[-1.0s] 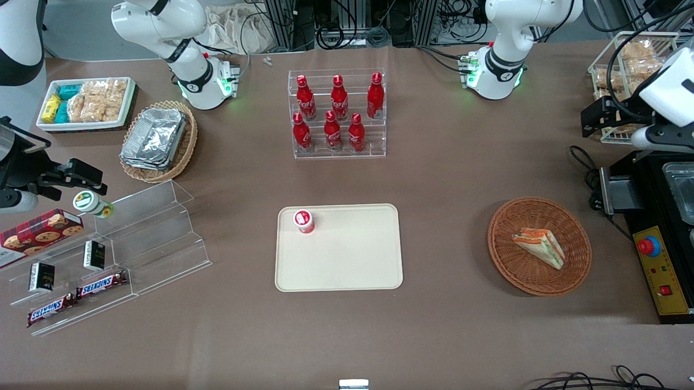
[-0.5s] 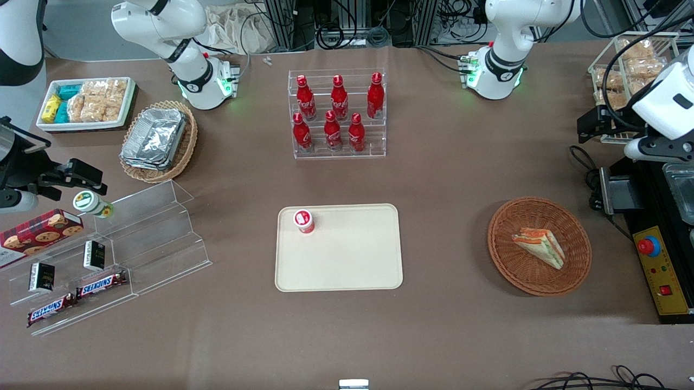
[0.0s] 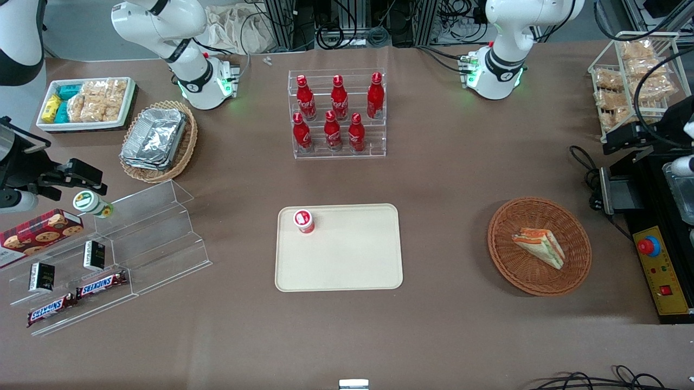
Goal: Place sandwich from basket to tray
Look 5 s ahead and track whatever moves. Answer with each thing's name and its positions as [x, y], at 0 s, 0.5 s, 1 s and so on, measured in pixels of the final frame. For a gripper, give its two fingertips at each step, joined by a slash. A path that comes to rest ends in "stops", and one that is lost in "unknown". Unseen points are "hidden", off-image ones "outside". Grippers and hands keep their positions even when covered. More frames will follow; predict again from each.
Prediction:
wrapped triangular sandwich: [541, 246] [541, 246] [541, 246] [541, 246] [542, 243] [546, 233] [551, 223] [539, 218] [474, 232] [418, 243] [392, 243]
gripper: [604, 151]/[649, 150] [598, 190]/[633, 177] [559, 232]/[583, 209] [545, 247]/[565, 222] [537, 252]/[556, 228] [536, 251]/[548, 236] [558, 236]/[561, 231] [538, 208]/[543, 205] [448, 206]/[455, 205] [407, 226]/[415, 226] [383, 231]/[390, 232]

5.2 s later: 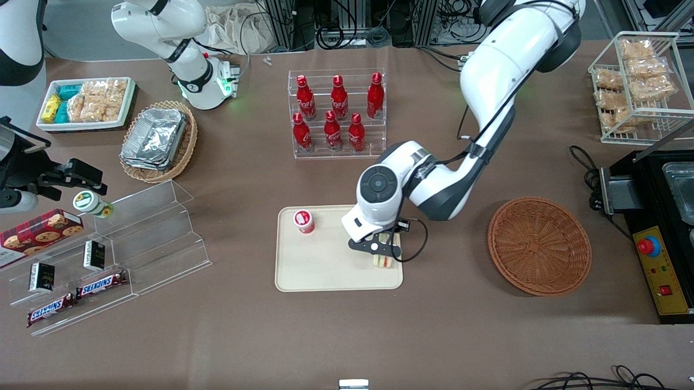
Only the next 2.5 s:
gripper: [380, 231]/[387, 233] [374, 234]/[389, 236] [396, 240]/[429, 240] [454, 220]/[495, 218] [538, 183]/[583, 183] [567, 144]/[616, 145]

